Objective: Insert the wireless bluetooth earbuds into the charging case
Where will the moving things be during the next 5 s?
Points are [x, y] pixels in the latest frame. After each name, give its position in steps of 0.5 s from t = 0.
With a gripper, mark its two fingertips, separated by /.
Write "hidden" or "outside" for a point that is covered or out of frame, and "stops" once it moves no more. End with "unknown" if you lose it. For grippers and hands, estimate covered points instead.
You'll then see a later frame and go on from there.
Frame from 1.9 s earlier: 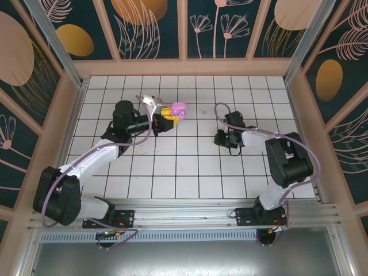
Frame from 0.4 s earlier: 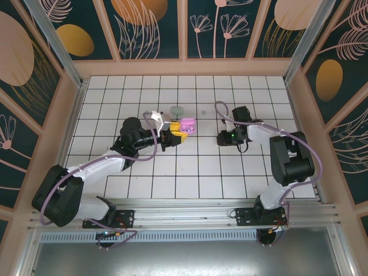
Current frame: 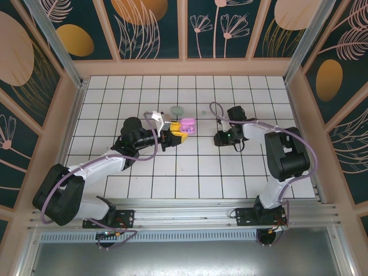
pink charging case: [187, 126] [187, 126] [187, 126] [187, 126] [187, 127] [186, 124] [185, 117] [190, 113] [198, 113] [202, 113] [203, 114]
robot's left gripper: [185, 128]/[187, 133] [185, 128]/[187, 133] [185, 129]/[187, 134] [185, 129]/[187, 134] [185, 129]/[187, 134] [184, 129]/[186, 134] [182, 119]/[185, 124] [186, 113]/[189, 118] [196, 114]/[199, 119] [200, 116]/[203, 121] [200, 116]/[203, 121]
robot's right gripper: [216, 143]/[221, 142] [215, 142]/[220, 142] [214, 143]/[219, 143] [213, 144]/[217, 144] [213, 144]/[215, 144] [216, 136]/[218, 136] [222, 125]/[225, 125] [222, 115]/[224, 115] [209, 117]/[211, 117] [203, 117]/[205, 117] [200, 117]/[203, 117]

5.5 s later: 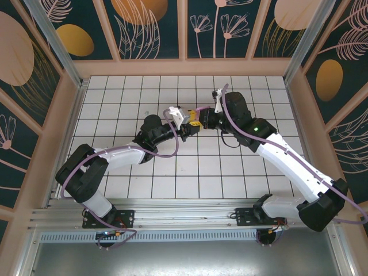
pink charging case: [203, 114] [203, 114] [203, 114] hidden hidden [203, 118] [202, 120] [202, 123] [202, 121] [201, 118] [206, 114]
robot's right gripper: [201, 115]/[203, 115] [199, 116]/[201, 116] [199, 116]/[202, 116] [198, 117]/[203, 117] [198, 113]/[204, 113] [207, 106]/[214, 106] [203, 109]/[209, 109] [207, 112]/[213, 113] [209, 115]/[217, 117] [202, 118]/[207, 121] [203, 117]/[205, 118]

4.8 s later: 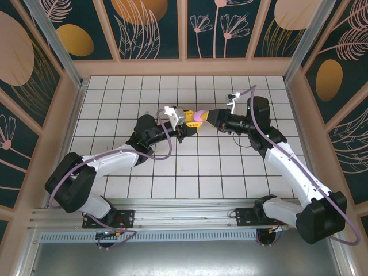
pink charging case: [201, 116] [218, 110] [235, 125] [232, 125] [232, 127] [232, 127] [232, 127] [232, 127] [232, 127] [232, 127] hidden
robot's left gripper: [198, 116]/[201, 122] [184, 107]/[198, 125] [161, 106]/[178, 117] [163, 109]/[180, 117] [166, 109]/[182, 117] [163, 110]/[180, 117] [147, 113]/[165, 117] [151, 119]/[167, 121] [152, 120]/[167, 122] [150, 119]/[165, 122] [148, 113]/[163, 121]
robot's right gripper: [203, 117]/[205, 119] [220, 110]/[223, 112] [236, 123]/[238, 126] [234, 124]/[236, 127] [233, 127]/[238, 132] [227, 116]/[235, 120] [188, 97]/[196, 96] [173, 107]/[183, 102] [173, 115]/[182, 109] [175, 115]/[181, 111] [177, 127]/[182, 123]

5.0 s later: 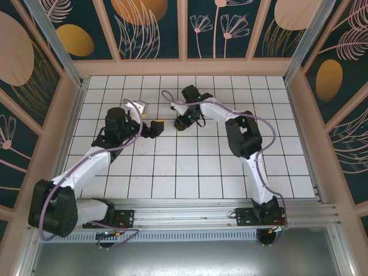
robot's left gripper: [148, 113]/[163, 121] [157, 117]/[166, 134] [169, 121]/[174, 140] [172, 125]/[175, 140] [175, 129]/[176, 141] [175, 128]/[177, 141] [176, 132]/[177, 140] [177, 131]/[178, 137] stops
robot's right gripper: [178, 127]/[182, 123] [182, 130]/[186, 124] [182, 136]/[184, 129] [180, 140]/[182, 132] [180, 140]/[182, 132] [180, 140]/[182, 132] [181, 140]/[182, 132] [183, 141]/[186, 126] [187, 139]/[192, 123] [184, 137]/[188, 125] [184, 133]/[188, 122]

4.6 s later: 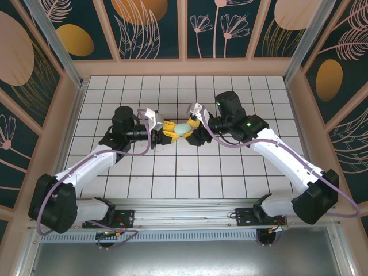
robot's right gripper: [184, 137]/[187, 125] [184, 134]/[188, 122] [183, 137]/[186, 126] [183, 136]/[186, 126] [184, 135]/[186, 127] [184, 133]/[186, 125] [184, 126]/[188, 117] [188, 122]/[193, 113] [192, 120]/[198, 111] [201, 109]/[210, 105] [206, 109]/[212, 108]

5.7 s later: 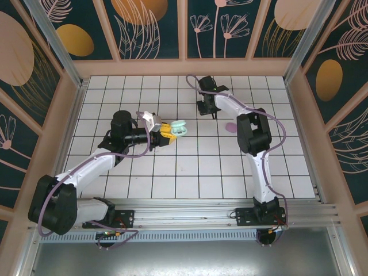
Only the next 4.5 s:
mint green earbud: hidden hidden hidden hidden hidden hidden hidden [198, 115] [190, 122] [185, 126]
robot's right gripper: [204, 111]/[208, 110] [202, 114]/[207, 113] [202, 114]/[206, 113] [202, 114]/[203, 114] [203, 116]/[204, 116] [205, 115]/[205, 115] [204, 112]/[205, 112] [203, 112]/[204, 111] [188, 124]/[190, 122] [184, 127]/[186, 126]

